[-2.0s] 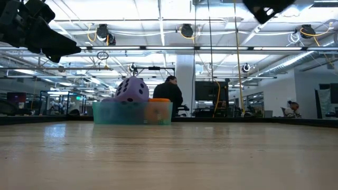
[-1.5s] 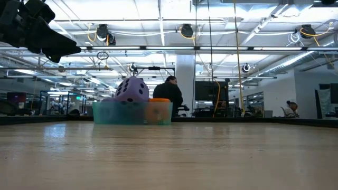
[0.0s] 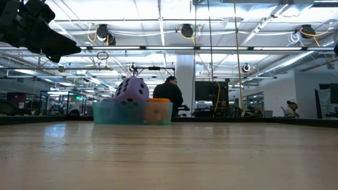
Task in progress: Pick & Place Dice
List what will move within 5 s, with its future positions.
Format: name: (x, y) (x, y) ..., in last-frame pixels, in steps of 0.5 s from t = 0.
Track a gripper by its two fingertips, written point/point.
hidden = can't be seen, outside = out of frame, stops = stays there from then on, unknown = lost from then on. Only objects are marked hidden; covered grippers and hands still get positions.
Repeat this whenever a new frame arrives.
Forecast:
robot's right gripper: outside outside outside outside outside outside (223, 6)/(220, 11) (180, 44)/(181, 45) (164, 63)/(166, 64) (150, 82)/(152, 83) (155, 91)/(157, 92)

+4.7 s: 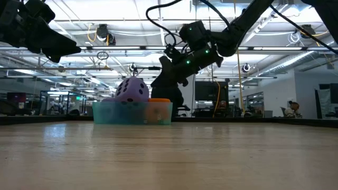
robot's right gripper: (152, 87)/(153, 88) (155, 92)/(158, 93) (154, 93)/(157, 94) (154, 93)/(157, 94) (155, 97)/(158, 97) (160, 102)/(163, 102) (157, 90)/(160, 91) (161, 51)/(164, 55) (178, 31)/(179, 37) (228, 42)/(224, 47) (261, 58)/(255, 62)

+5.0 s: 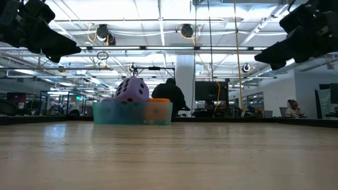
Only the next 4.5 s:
robot's right gripper: (261, 58)/(255, 62) (274, 54)/(267, 58) (269, 56)/(262, 61) stops

